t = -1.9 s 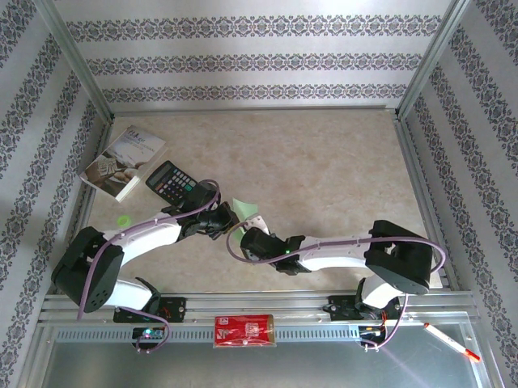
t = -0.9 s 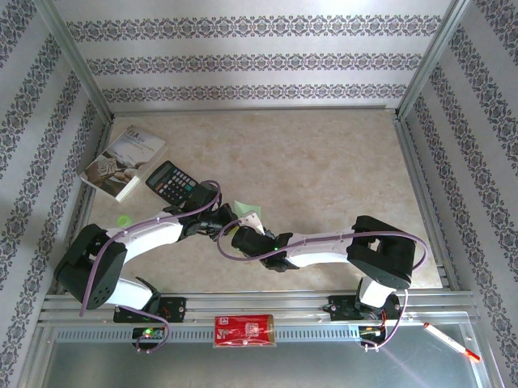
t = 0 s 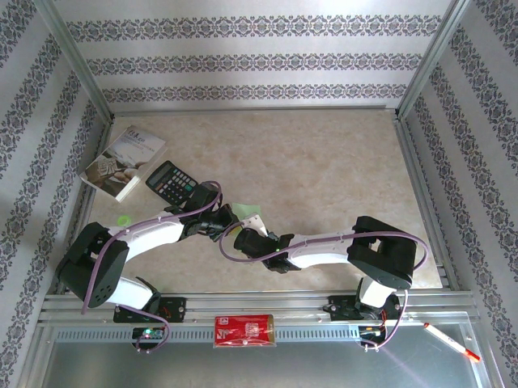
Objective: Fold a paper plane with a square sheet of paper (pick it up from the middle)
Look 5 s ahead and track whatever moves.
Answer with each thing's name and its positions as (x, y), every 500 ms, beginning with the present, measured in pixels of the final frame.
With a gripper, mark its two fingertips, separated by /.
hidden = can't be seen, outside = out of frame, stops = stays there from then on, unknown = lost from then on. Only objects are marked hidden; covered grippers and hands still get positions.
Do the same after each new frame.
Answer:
light green paper sheet: (247, 224) (247, 224) (247, 224) (248, 224) (250, 225) (252, 225) (253, 226) (254, 226) (255, 227) stops
robot's left gripper: (239, 226)/(239, 226) (240, 227)/(240, 227) (240, 227)/(240, 227) (240, 227)/(241, 226) (236, 226)/(242, 221) (241, 232)/(247, 227) (243, 234)/(248, 230) (243, 234)/(248, 230) (243, 234)/(248, 230) (244, 236)/(248, 232) (253, 226)/(255, 225)
robot's right gripper: (251, 241)/(259, 237) (252, 241)/(259, 237) (253, 240)/(257, 238) (257, 239)/(258, 238) stops

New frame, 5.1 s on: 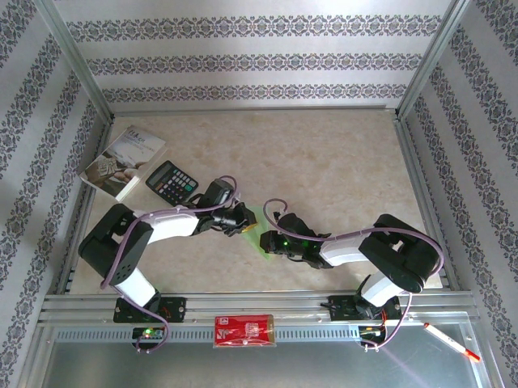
robot's right gripper: (261, 241)/(262, 241) (260, 241)/(262, 241) (260, 241)/(262, 241) (259, 242)/(262, 242) (266, 244)/(267, 244) (269, 243)/(270, 243) (269, 243)/(270, 243) (269, 241)/(274, 240) (263, 235)/(268, 234) (265, 238)/(266, 238) (262, 238)/(263, 237)

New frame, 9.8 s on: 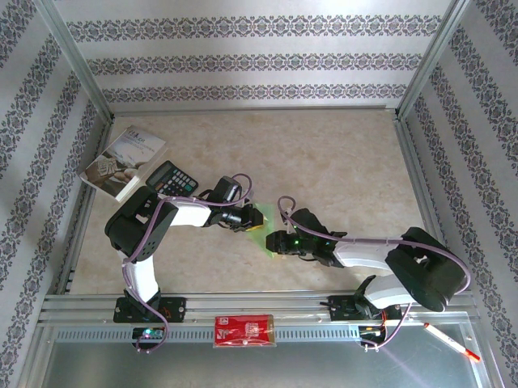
robot's right gripper: (266, 243)/(271, 244) (270, 247)/(271, 247) (272, 249)/(273, 250) (272, 249)/(274, 249) (272, 252)/(276, 252) (270, 249)/(273, 249) (269, 251)/(271, 251) (270, 251)/(272, 251) (268, 253)/(269, 253) stops

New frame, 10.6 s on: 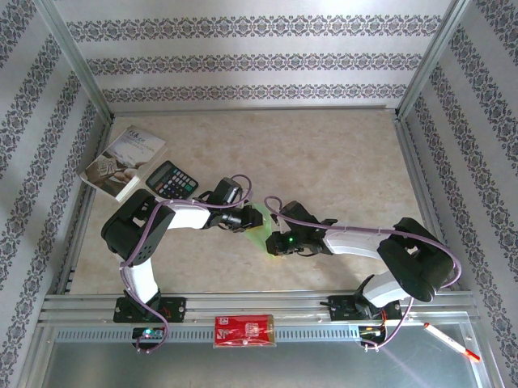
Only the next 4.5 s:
robot's right gripper: (268, 248)/(269, 248) (268, 249)/(270, 249) (268, 252)/(269, 252) (267, 253)/(268, 253) (268, 257)/(269, 256) (274, 263)/(275, 263) (269, 243)/(275, 244) (264, 241)/(268, 241) (270, 241)/(271, 241) (271, 242)/(271, 242)

